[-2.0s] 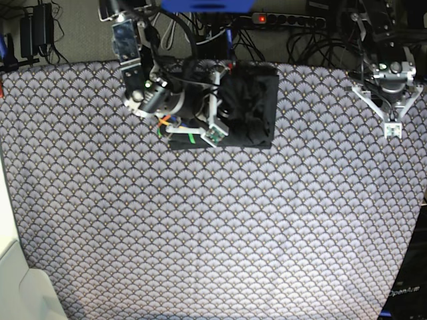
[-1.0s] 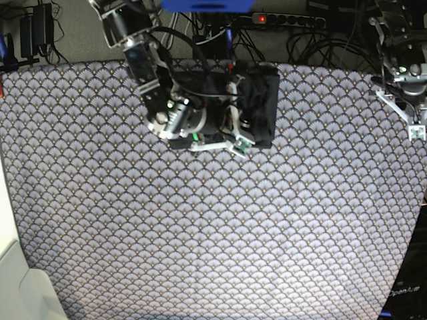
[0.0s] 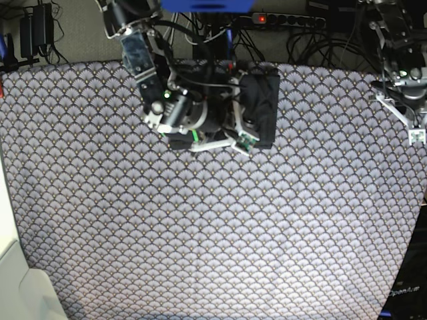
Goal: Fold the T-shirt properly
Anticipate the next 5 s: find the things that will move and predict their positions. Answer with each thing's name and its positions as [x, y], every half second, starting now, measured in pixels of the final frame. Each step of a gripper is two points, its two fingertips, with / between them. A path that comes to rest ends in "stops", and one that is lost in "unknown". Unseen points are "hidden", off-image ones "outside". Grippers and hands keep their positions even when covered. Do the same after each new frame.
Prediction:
black T-shirt with colorful line print: [222, 109] [222, 109] [222, 109] [222, 109] [222, 109] [222, 109] [221, 110] [219, 115] [212, 130] [180, 120] [169, 117]
robot's left gripper: [411, 112]/[410, 112] [413, 114]/[413, 114] [405, 111]/[405, 111] [364, 112]/[343, 106] [312, 133]/[290, 130] [290, 121]/[271, 121] [262, 120]/[244, 116] [260, 116]/[256, 116] [241, 159]/[237, 156] [185, 153]/[184, 148] [159, 154]/[158, 149]
robot's right gripper: [248, 121]/[246, 125] [255, 97]/[253, 101] [268, 124]/[266, 128] [226, 145]/[216, 158] [189, 142]/[178, 156] [189, 142]/[177, 156] [189, 139]/[177, 153] [189, 139]/[177, 153] [143, 158]/[129, 168] [65, 165]/[50, 170] [49, 156]/[34, 160]

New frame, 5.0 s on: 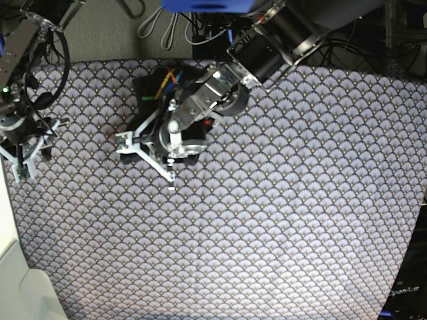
black T-shirt with colorful line print: [169, 117] [171, 123] [171, 127] [171, 127] [171, 127] [171, 128] [171, 130] [171, 137] stops
robot's left gripper: [159, 154]/[158, 149] [169, 175]/[165, 163] [187, 211]/[180, 202] [326, 186]/[315, 183] [381, 141]/[371, 138] [382, 136]/[373, 133] [382, 137]/[372, 135] stops
robot's right gripper: [49, 156]/[34, 160] [50, 154]/[35, 158] [51, 153]/[36, 157] [103, 154]/[86, 164] [166, 160]/[153, 177] [184, 149]/[173, 166] [186, 159]/[181, 166] [177, 177]/[175, 180] [183, 174]/[181, 177] [171, 200]/[155, 215] [185, 159]/[170, 175]

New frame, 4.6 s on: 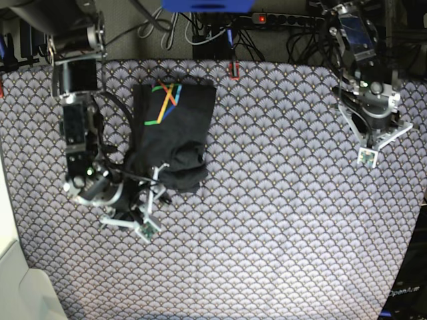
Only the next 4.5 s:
robot's left gripper: [381, 139]/[371, 136] [378, 138]/[368, 136] [379, 133]/[369, 131] [379, 132]/[369, 130] [388, 135]/[379, 133] [382, 105]/[376, 103] [340, 56]/[340, 56] [312, 7]/[311, 7] outside outside
robot's right gripper: [167, 200]/[151, 215] [191, 151]/[177, 165] [207, 161]/[198, 169] [178, 156]/[169, 167] [169, 103]/[159, 112] [156, 88]/[147, 96] [65, 72]/[64, 73] [55, 33]/[54, 33] [78, 1]/[78, 1] outside

